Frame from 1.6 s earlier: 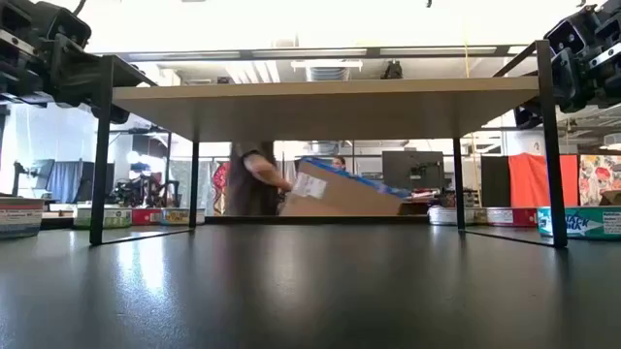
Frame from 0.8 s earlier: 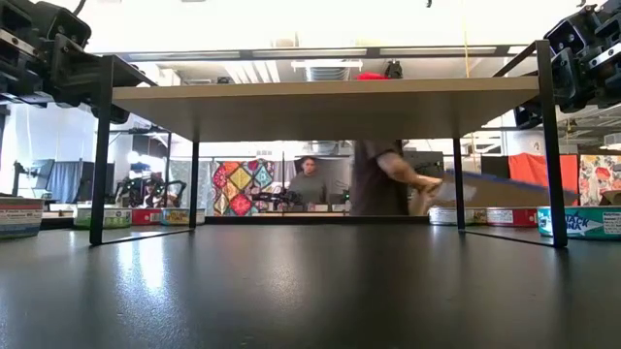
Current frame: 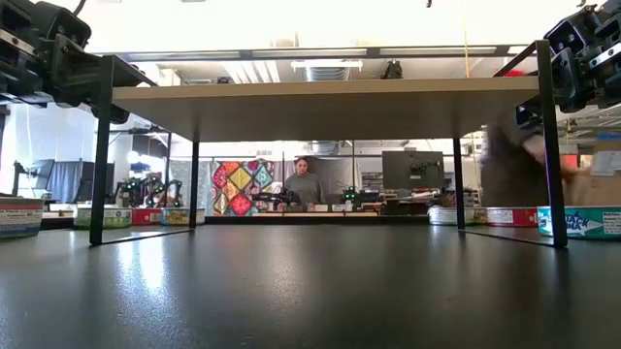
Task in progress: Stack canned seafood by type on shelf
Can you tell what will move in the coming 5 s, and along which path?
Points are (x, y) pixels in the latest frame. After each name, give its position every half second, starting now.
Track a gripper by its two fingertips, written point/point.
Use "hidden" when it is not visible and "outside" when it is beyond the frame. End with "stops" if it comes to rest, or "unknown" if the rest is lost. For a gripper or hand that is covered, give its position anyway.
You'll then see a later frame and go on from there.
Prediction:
left gripper: (160, 89)/(157, 95) (161, 82)/(157, 89) (161, 75)/(157, 84) (152, 31)/(150, 41) outside outside outside outside outside (208, 5)/(203, 12) (224, 26)/(219, 29)
right gripper: (516, 114)/(519, 126) (511, 107)/(515, 118) (507, 100)/(512, 110) (472, 102)/(478, 108) (427, 105)/(432, 108) (405, 93)/(410, 96) (402, 76)/(406, 79) (402, 86)/(407, 88) (423, 109)/(429, 111) (441, 161)/(445, 164) (443, 205)/(450, 207)

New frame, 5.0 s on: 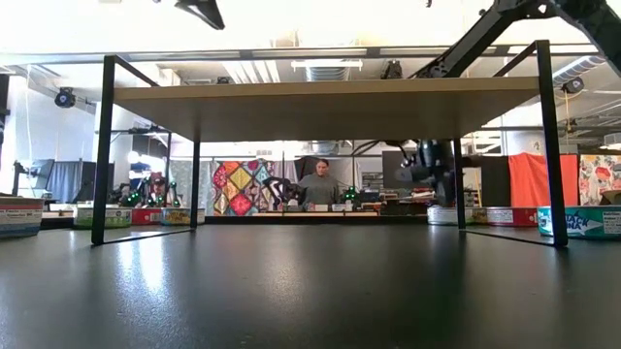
white and green tuna can: (447, 216) (399, 216) (370, 216) (370, 216) (370, 216) (362, 216) (354, 216) (333, 212) (317, 217) stops
left gripper: (224, 26)/(219, 29) (279, 73)/(274, 76) (314, 112)/(309, 116) (319, 139)/(314, 144) (324, 167)/(319, 173) (328, 185)/(324, 190) (332, 204)/(328, 207) (322, 206)/(316, 210) (310, 201)/(304, 204) (310, 195)/(304, 198) (302, 203)/(297, 206)
right gripper: (443, 205)/(450, 207) (422, 186)/(428, 188) (408, 182)/(413, 184) (403, 198)/(408, 199) (399, 213)/(404, 215) (387, 214)/(392, 216) (376, 214)/(381, 216) (364, 202)/(369, 206) (355, 205)/(360, 208) (337, 205)/(342, 207) (339, 207)/(343, 210)

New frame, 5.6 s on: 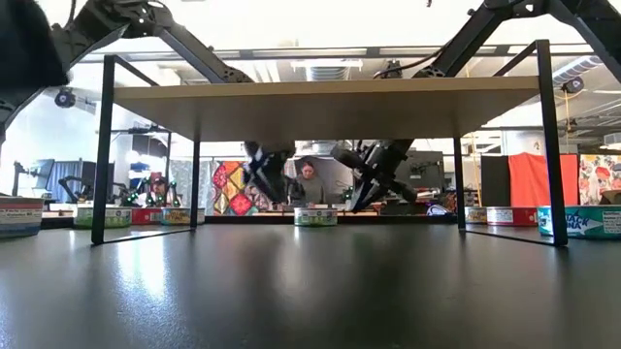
white and green tuna can: (315, 217) (323, 217) (322, 217) (322, 217) (321, 217) (313, 217) (301, 214) (299, 214) stops
left gripper: (284, 201)/(278, 203) (300, 211)/(292, 215) (290, 201)/(285, 203) (278, 203)/(273, 206) (275, 192)/(270, 195) (266, 204)/(260, 207) (276, 220)/(271, 222) stops
right gripper: (349, 209)/(354, 212) (344, 216)/(349, 218) (342, 204)/(346, 207) (353, 209)/(363, 213) (347, 211)/(353, 218) (328, 215)/(322, 225) (313, 207)/(307, 217) (311, 205)/(305, 215) (312, 212)/(307, 223) (310, 214)/(305, 226) (303, 213)/(298, 224)

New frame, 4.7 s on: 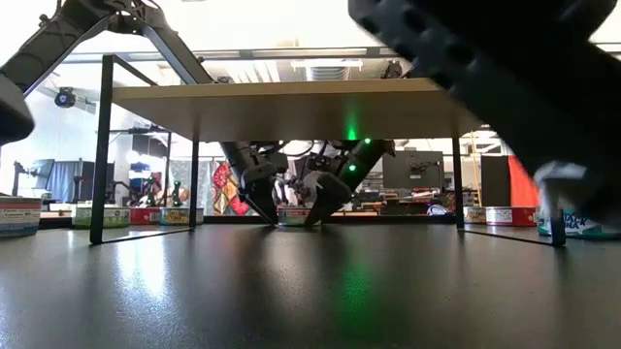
white and green tuna can: (299, 217) (295, 215) (296, 209) (296, 196) (298, 173) (299, 151) hidden (387, 58) hidden hidden hidden
left gripper: (278, 223)/(275, 225) (276, 223)/(272, 225) (278, 219)/(274, 221) (279, 209)/(275, 212) (277, 192)/(273, 195) (276, 175)/(271, 178) (272, 97)/(262, 101) (340, 26)/(337, 46) (385, 31)/(380, 54) (398, 45)/(394, 67) (404, 63)/(398, 83)
right gripper: (310, 214)/(305, 226) (299, 212)/(293, 223) (298, 204)/(292, 214) (297, 190)/(291, 199) (298, 165)/(292, 174) (299, 141)/(293, 149) (338, 89)/(335, 97) (396, 47)/(388, 54) (404, 84)/(404, 91) (400, 90)/(403, 98) (397, 89)/(400, 98)

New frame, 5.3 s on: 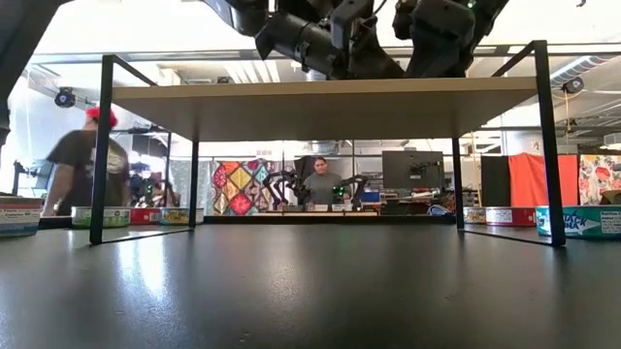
left gripper: (408, 76)/(400, 93) (406, 77)/(399, 93) (398, 30)/(391, 40) outside outside outside (122, 26)/(117, 43) (121, 84)/(108, 96) (113, 119)/(102, 128) (124, 150)/(116, 161) (121, 171)/(114, 180)
right gripper: (398, 89)/(402, 98) (396, 60)/(405, 79) (386, 61)/(391, 77) (392, 79)/(396, 86) (408, 87)/(414, 91) (407, 77)/(414, 81) (374, 44)/(380, 51) (328, 29)/(336, 37) outside (334, 0)/(338, 4) (341, 2)/(345, 6)

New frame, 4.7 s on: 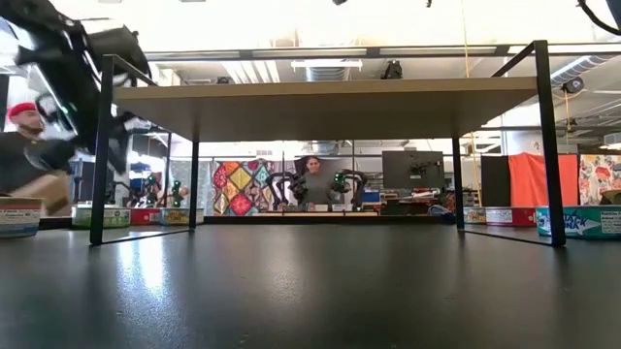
green Bumble Bee tuna can: (102, 217) (93, 218) (83, 219) (74, 220) (49, 223) (24, 225) (8, 230) (0, 235) (24, 240) (83, 245) (143, 250)
left gripper: (128, 163)/(121, 174) (116, 176)/(110, 185) (105, 189)/(99, 196) (93, 202)/(87, 207) outside outside outside outside outside outside outside
right gripper: (334, 0)/(338, 4) (346, 3)/(351, 7) (359, 6)/(364, 10) (372, 9)/(376, 13) (371, 6)/(376, 10) (370, 3)/(376, 7) outside outside outside outside outside

